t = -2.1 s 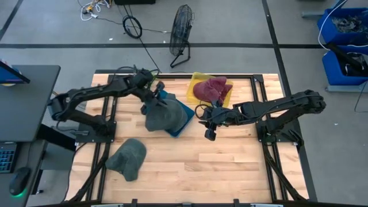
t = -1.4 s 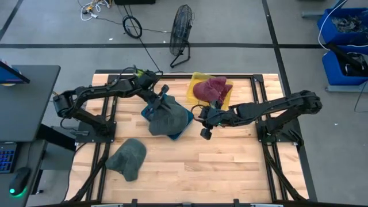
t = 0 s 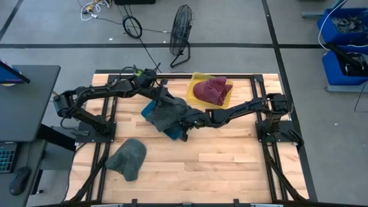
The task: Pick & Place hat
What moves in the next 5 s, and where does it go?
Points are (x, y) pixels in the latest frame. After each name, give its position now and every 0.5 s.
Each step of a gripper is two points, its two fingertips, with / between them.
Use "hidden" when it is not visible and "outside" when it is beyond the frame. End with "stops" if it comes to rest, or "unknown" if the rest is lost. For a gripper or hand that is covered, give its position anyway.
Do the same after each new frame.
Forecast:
grey-green cap: (168, 114) (169, 115) (171, 111) (174, 109) (179, 108) (181, 108) (182, 108) (182, 109) (183, 111) stops
blue plastic bin: (167, 116) (168, 115) (171, 112) (173, 110) (177, 108) (179, 110) (178, 112) (178, 113) stops
robot's left gripper: (175, 100)/(173, 105) (179, 101)/(177, 108) (179, 106)/(176, 113) (175, 127)/(174, 130) (169, 112)/(169, 112) (167, 118)/(167, 119) (169, 118)/(168, 119) (171, 112)/(171, 113) (174, 112)/(174, 112) (170, 109)/(170, 110) (169, 110)/(169, 111)
robot's right gripper: (173, 124)/(173, 124) (175, 117)/(175, 117) (179, 110)/(179, 110) (178, 108)/(178, 108) (178, 116)/(178, 116) (178, 106)/(178, 106) (188, 102)/(188, 102) (180, 108)/(180, 108) (181, 113)/(181, 113) (179, 114)/(179, 113) (190, 114)/(190, 113)

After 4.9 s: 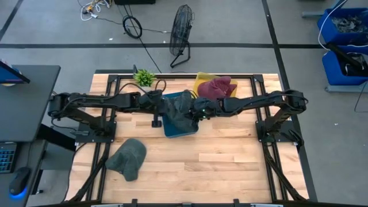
grey-green cap: (127, 159) (127, 159) (127, 159) (127, 159) (127, 159) (127, 159) (127, 159) (132, 154) (148, 135) (167, 113) (174, 114)
robot's left gripper: (169, 110)/(169, 111) (169, 113)/(169, 114) (170, 114)/(170, 115) (169, 116)/(169, 117) (150, 124)/(150, 125) (128, 145)/(129, 151) (125, 149)/(123, 156) (131, 146)/(131, 146) (151, 130)/(150, 130) (169, 111)/(169, 111) (177, 115)/(177, 115)
robot's right gripper: (185, 116)/(185, 115) (193, 113)/(193, 113) (188, 115)/(188, 115) (189, 118)/(189, 118) (189, 117)/(189, 117) (190, 117)/(190, 117) (190, 118)/(190, 118) (190, 117)/(190, 117) (189, 115)/(189, 115) (197, 117)/(197, 117) (206, 108)/(206, 108)

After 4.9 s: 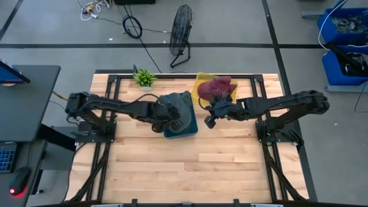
robot's left gripper: (177, 114)/(177, 114) (179, 120)/(179, 120) (185, 125)/(183, 124) (183, 121)/(180, 120) (183, 119)/(181, 119) (164, 122)/(163, 125) (165, 121)/(164, 124) (171, 107)/(171, 110) (157, 106)/(156, 109) (146, 94)/(147, 98) (142, 95)/(143, 99)
robot's right gripper: (206, 108)/(206, 107) (205, 110)/(206, 110) (203, 111)/(203, 110) (192, 115)/(192, 115) (196, 109)/(196, 109) (195, 112)/(195, 112) (185, 104)/(185, 103) (186, 108)/(186, 108) (185, 107)/(185, 107) (182, 109)/(182, 108) (176, 114)/(177, 114)

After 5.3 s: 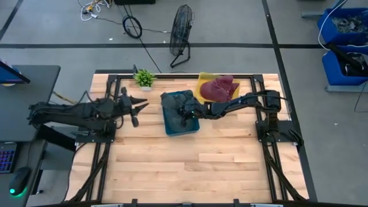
robot's left gripper: (147, 99)/(149, 103) (149, 106)/(151, 108) (143, 96)/(144, 99) (131, 95)/(132, 98) (135, 97)/(136, 100) (139, 103)/(140, 105) stops
robot's right gripper: (179, 112)/(179, 112) (177, 115)/(177, 114) (196, 105)/(196, 105) (221, 121)/(221, 120) (230, 123)/(230, 122) (231, 125)/(231, 125) (229, 128)/(228, 128) stops

